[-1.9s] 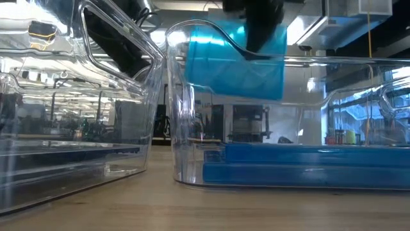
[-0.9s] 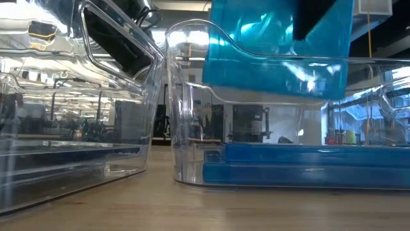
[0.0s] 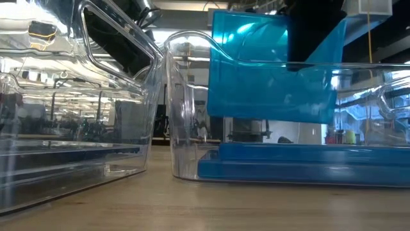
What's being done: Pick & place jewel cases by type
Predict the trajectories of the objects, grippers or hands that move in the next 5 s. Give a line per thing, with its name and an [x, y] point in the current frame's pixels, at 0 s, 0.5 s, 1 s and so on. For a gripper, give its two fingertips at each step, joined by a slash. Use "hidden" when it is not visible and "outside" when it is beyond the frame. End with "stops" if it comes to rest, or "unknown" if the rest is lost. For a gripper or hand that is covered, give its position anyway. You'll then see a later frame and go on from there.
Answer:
translucent blue jewel case: [274, 67] [275, 75] [275, 92] [281, 90] [283, 80] [289, 75] [292, 72] [289, 74] [288, 79] [289, 84] [289, 89]
robot's right gripper: [295, 70]/[294, 70] [294, 70]/[293, 71] [297, 70]/[291, 71] [313, 57]/[305, 64] [328, 39]/[315, 51] [328, 38]/[315, 50] [327, 39]/[313, 53] [310, 47]/[299, 57] [298, 54]/[296, 55] [297, 71]/[297, 71] [298, 73]/[296, 74]

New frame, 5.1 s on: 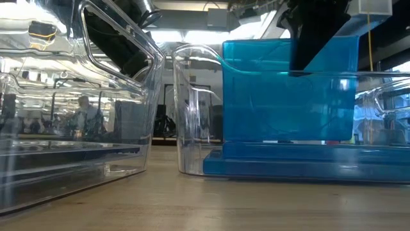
translucent blue jewel case: [290, 90] [293, 92] [294, 92] [314, 128] [319, 137] stops
robot's left gripper: [157, 88]/[157, 89] [157, 88]/[157, 89] [157, 88]/[157, 89] [157, 88]/[157, 89] [157, 88]/[157, 89] [157, 89]/[157, 89] [158, 93]/[159, 94] [161, 89]/[166, 86] [161, 89]/[166, 87] [160, 90]/[165, 87] [149, 106]/[154, 105]
robot's right gripper: [298, 73]/[296, 73] [310, 71]/[301, 74] [301, 65]/[290, 72] [313, 56]/[298, 69] [269, 68]/[260, 68] [237, 85]/[237, 83] [234, 116]/[237, 116] [240, 124]/[245, 125] [228, 125]/[234, 127] [219, 145]/[226, 146] [219, 153]/[224, 153]

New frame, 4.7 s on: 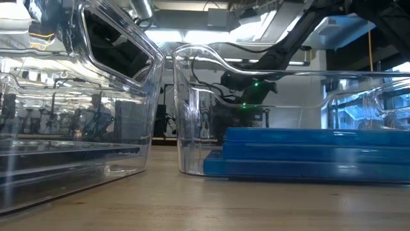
robot's left gripper: [158, 94]/[163, 92] [147, 110]/[151, 110] [131, 132]/[131, 131] [130, 134]/[128, 135] [129, 150]/[126, 152] [137, 147]/[133, 151] [136, 150]/[135, 152] [148, 153]/[145, 156] [151, 150]/[148, 154] [147, 154]/[147, 155] [149, 152]/[151, 149]
robot's right gripper: [220, 148]/[226, 148] [215, 154]/[218, 154] [196, 146]/[198, 146] [188, 131]/[189, 132] [219, 141]/[219, 142] [219, 147]/[219, 147] [218, 145]/[217, 146] [222, 154]/[221, 154] [220, 157]/[220, 157] stops

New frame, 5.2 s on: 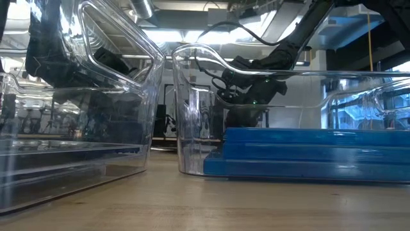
clear jewel case with black tray: [183, 149] [183, 149] [183, 148] [183, 147] [183, 146] [183, 143] [184, 138] [189, 130] [194, 124] [193, 121] [189, 120]
robot's left gripper: [151, 149]/[154, 145] [153, 147]/[156, 143] [153, 145]/[156, 139] [152, 145]/[153, 142] [154, 142]/[150, 141] [155, 141]/[151, 138] [162, 129]/[157, 124] [167, 124]/[163, 121] [176, 108]/[173, 108] [178, 110]/[177, 113] [178, 112]/[176, 116]
robot's right gripper: [219, 157]/[219, 157] [219, 156]/[219, 157] [219, 156]/[218, 157] [218, 156]/[218, 157] [219, 156]/[218, 157] [218, 156]/[218, 156] [218, 156]/[217, 156] [217, 155]/[217, 156] [211, 152]/[212, 153] [205, 148]/[206, 150] [204, 146]/[204, 148]

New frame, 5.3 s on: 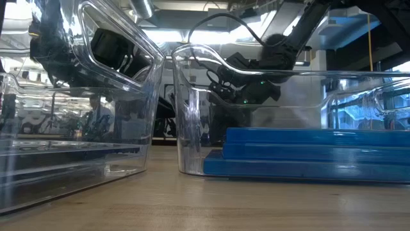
clear jewel case with black tray: [188, 119] [183, 119] [187, 119] [187, 119] [186, 120] [183, 121] [180, 122] [178, 124] [176, 125] [178, 119] [183, 86]
robot's left gripper: [178, 112]/[176, 116] [180, 106]/[179, 115] [181, 99]/[180, 110] [182, 98]/[180, 110] [181, 100]/[178, 113] [178, 109]/[174, 122] [174, 114]/[171, 121] [172, 117]/[169, 124] [170, 120]/[168, 126] [169, 120]/[168, 123] [172, 94]/[172, 97]
robot's right gripper: [200, 143]/[200, 145] [200, 142]/[200, 144] [200, 142]/[200, 144] [200, 142]/[200, 144] [200, 142]/[201, 144] [201, 143]/[201, 145] [202, 144]/[202, 146] [203, 133]/[203, 136] [204, 113]/[204, 116] [208, 113]/[208, 117] [221, 100]/[225, 100]

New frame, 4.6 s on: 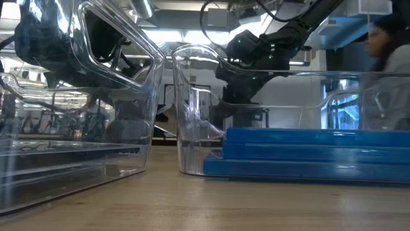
clear jewel case with black tray: [178, 118] [184, 78] [169, 25] hidden hidden hidden hidden [148, 0] [154, 0] [159, 2] [160, 2]
robot's left gripper: [168, 119]/[167, 122] [172, 84]/[172, 87] [163, 18]/[164, 20] outside outside outside outside outside outside outside outside/[127, 0]
robot's right gripper: [211, 118]/[213, 120] [221, 96]/[226, 96] [223, 98]/[228, 98] [211, 81]/[212, 84] [182, 34]/[178, 34] [189, 40]/[190, 58] [190, 19]/[189, 41] [180, 8]/[178, 32] [179, 2]/[177, 28] outside/[177, 26] outside/[176, 9]

